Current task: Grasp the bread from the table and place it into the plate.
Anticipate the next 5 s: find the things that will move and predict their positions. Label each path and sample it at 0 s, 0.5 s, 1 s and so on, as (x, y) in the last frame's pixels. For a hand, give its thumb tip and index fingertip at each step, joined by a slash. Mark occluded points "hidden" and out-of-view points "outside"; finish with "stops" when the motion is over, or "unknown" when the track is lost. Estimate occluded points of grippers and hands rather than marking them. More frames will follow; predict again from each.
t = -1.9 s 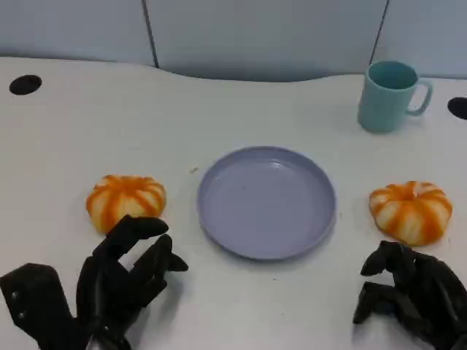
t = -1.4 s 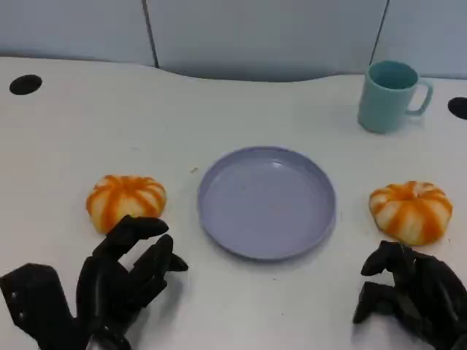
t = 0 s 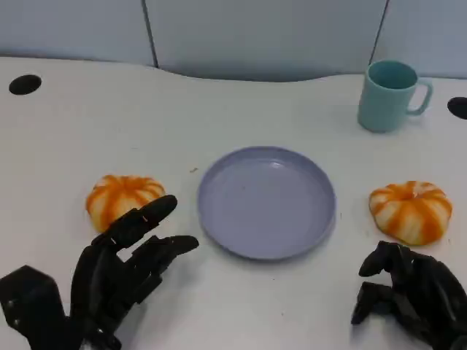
orange-striped round bread: (126, 204) (126, 204) (126, 204) (126, 204) (126, 204) (128, 202) (131, 202) (132, 203) (134, 203) (134, 204) (159, 177)
left robot hand: (197, 243)/(176, 200) (179, 248)/(173, 172) (164, 238)/(170, 149) (137, 220)/(156, 135) (117, 212)/(142, 148) (116, 216)/(144, 170) (121, 218)/(149, 179) (124, 219)/(151, 181) (127, 219)/(153, 184) (128, 222)/(152, 190) (156, 201)/(173, 164)
right robot hand: (353, 322)/(360, 274) (348, 323)/(355, 275) (345, 323)/(353, 275) (343, 323)/(351, 275) (340, 323)/(348, 275) (339, 325)/(348, 278) (342, 330)/(352, 283) (347, 335)/(356, 288) (352, 341)/(361, 293) stops

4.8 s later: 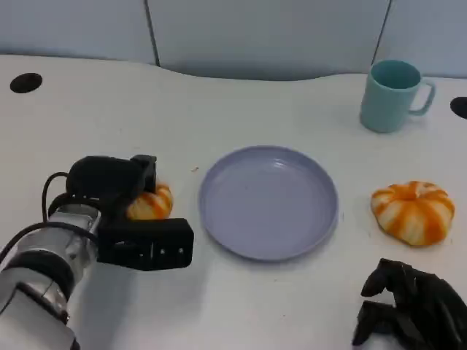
orange-striped round bread: (135, 204) (194, 136) (225, 161) (255, 186) (263, 197) (261, 204) stops
left robot hand: (129, 223)/(153, 192) (196, 168)/(202, 122) (218, 189)/(235, 149) (241, 210)/(268, 176) (246, 213)/(282, 182) (251, 211)/(288, 150) (263, 199)/(278, 119) (247, 210)/(244, 138) (223, 227)/(206, 169) (203, 243)/(174, 196) (195, 256)/(168, 212)
right robot hand: (355, 343)/(363, 295) (352, 343)/(360, 293) (350, 341)/(358, 292) (348, 340)/(356, 291) (347, 340)/(355, 292) (347, 341)/(355, 292) (348, 340)/(356, 291) (347, 339)/(355, 291) (346, 338)/(354, 290) (345, 337)/(354, 289) (348, 331)/(358, 284)

